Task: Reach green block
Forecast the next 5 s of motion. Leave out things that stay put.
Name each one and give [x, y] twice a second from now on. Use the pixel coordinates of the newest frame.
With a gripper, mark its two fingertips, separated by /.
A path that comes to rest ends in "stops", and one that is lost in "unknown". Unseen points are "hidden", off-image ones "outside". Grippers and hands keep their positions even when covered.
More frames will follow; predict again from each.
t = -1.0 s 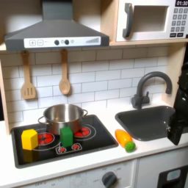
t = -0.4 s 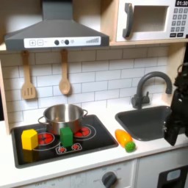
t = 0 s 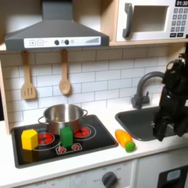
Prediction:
gripper: [158, 138]/[175, 134] [138, 133]/[155, 130] [126, 130]/[143, 127] [112, 126]/[128, 123] [97, 124]/[113, 120] [84, 123]/[99, 120] [70, 121]/[86, 117] [61, 123]/[76, 119] [57, 129]/[72, 125] [57, 133]/[72, 128] [57, 135]/[72, 131]

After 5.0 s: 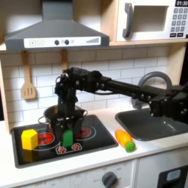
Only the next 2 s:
gripper: [57, 135]/[72, 131] [60, 135]/[75, 131] [59, 138]/[75, 134] [59, 142]/[74, 138] [59, 143]/[74, 140]

